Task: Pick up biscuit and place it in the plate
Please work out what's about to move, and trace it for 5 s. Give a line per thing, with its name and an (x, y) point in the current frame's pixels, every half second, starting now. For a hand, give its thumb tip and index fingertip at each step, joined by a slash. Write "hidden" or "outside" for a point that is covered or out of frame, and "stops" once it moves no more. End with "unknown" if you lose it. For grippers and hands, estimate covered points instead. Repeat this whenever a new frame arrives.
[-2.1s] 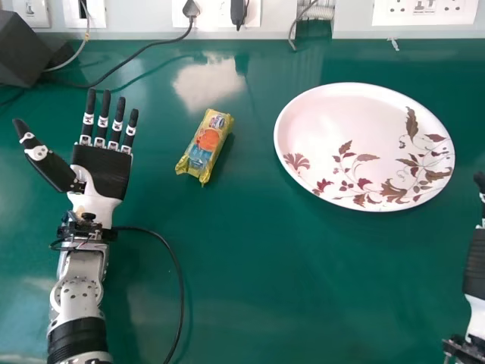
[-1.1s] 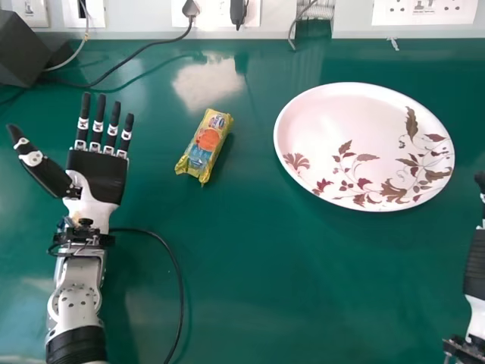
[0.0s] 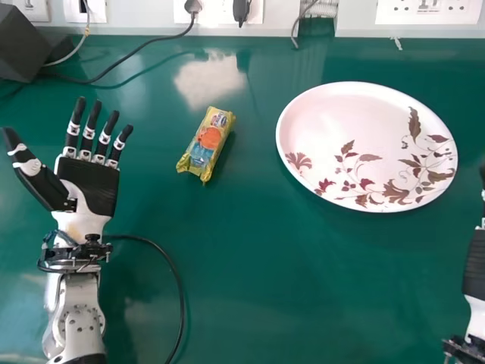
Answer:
left robot hand: (6, 130)/(82, 99) (15, 120)/(82, 92) (23, 110)/(83, 85) (54, 110)/(90, 82) (84, 109)/(98, 79) (111, 107)/(109, 75) (141, 107)/(127, 75) (171, 107)/(146, 75) (198, 108)/(163, 73) (213, 111)/(172, 79) (219, 116)/(176, 89)

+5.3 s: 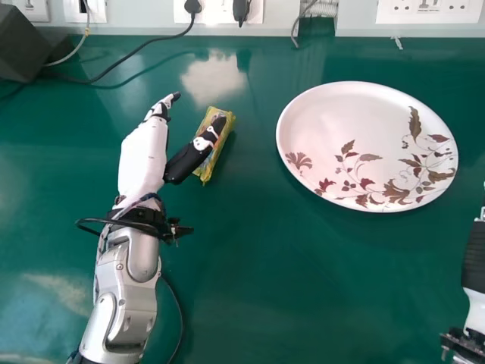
yellow biscuit packet: (205, 146) (205, 146) (205, 146) (205, 146) (205, 146) (201, 147) (197, 147) (192, 148) (180, 151) (168, 155) (164, 157)
left robot hand: (223, 118)/(178, 95) (227, 112)/(181, 93) (244, 109)/(199, 93) (242, 114)/(200, 100) (239, 118)/(201, 108) (237, 122)/(199, 110) (235, 126)/(197, 112) (230, 132)/(193, 115) (215, 146)/(181, 122) (200, 160)/(170, 128) (195, 164)/(168, 131)

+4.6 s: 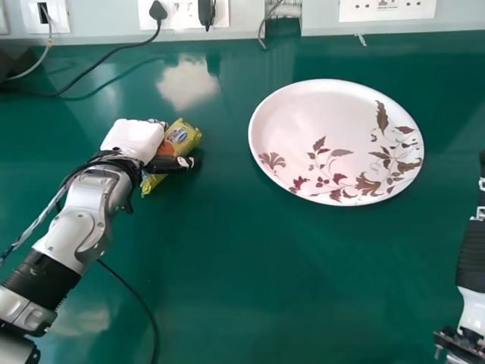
yellow biscuit packet: (166, 155) (164, 157) (162, 159) (160, 159) (159, 159) (159, 159) (158, 158) (158, 158) (158, 159) (161, 161) (166, 167)
left robot hand: (197, 162)/(167, 130) (194, 165)/(169, 132) (191, 168)/(170, 134) (190, 169)/(168, 135) (189, 169)/(167, 136) (187, 167)/(166, 136) (186, 165)/(166, 136) (186, 165)/(166, 136) (186, 164)/(165, 136) (189, 164)/(168, 137) (196, 168)/(174, 141)

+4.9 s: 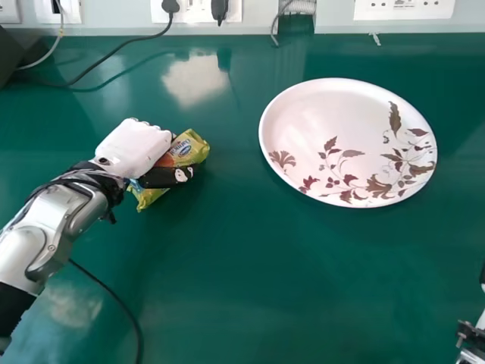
yellow biscuit packet: (167, 167) (165, 166) (167, 157) (178, 148) (194, 137) (219, 127) (243, 120) (270, 114) (291, 109) (316, 109) (336, 112)
left robot hand: (196, 168)/(174, 141) (197, 166)/(174, 139) (202, 157)/(176, 128) (214, 147)/(185, 117) (231, 137)/(201, 105) (255, 127)/(227, 91) (281, 122)/(254, 84) (309, 119)/(285, 80) (330, 115)/(306, 75) (355, 116)/(332, 76) (373, 121)/(354, 83)

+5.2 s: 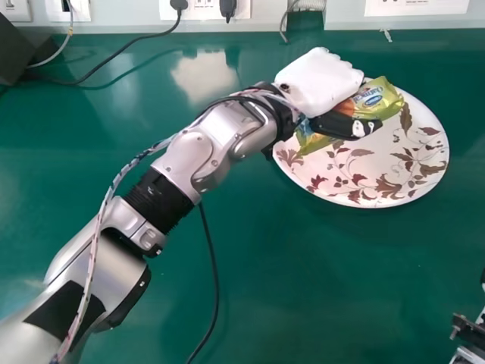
yellow biscuit packet: (345, 114) (360, 125) (364, 131) (360, 142) (352, 144) (344, 147) (345, 150) stops
left robot hand: (380, 124)/(362, 86) (396, 136)/(377, 98) (397, 143)/(380, 107) (392, 152)/(374, 118) (382, 154)/(366, 122) (372, 156)/(358, 126) (372, 161)/(361, 129) (373, 163)/(362, 131) (373, 164)/(362, 132) (373, 164)/(362, 132) (372, 174)/(362, 127)

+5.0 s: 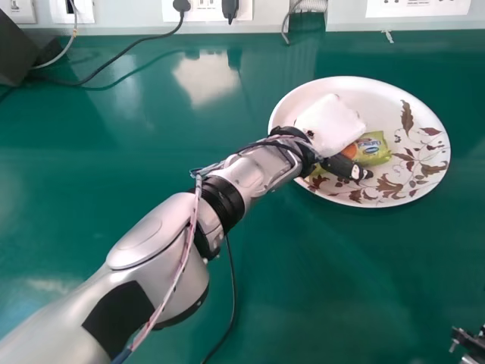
left robot hand: (372, 174)/(362, 127) (372, 177)/(363, 125) (373, 175)/(365, 123) (373, 173)/(366, 120) (371, 167)/(362, 114) (365, 159)/(355, 104) (361, 153)/(352, 94) (353, 147)/(345, 82) (339, 143)/(329, 73) (325, 138)/(313, 63) (300, 141)/(286, 68)

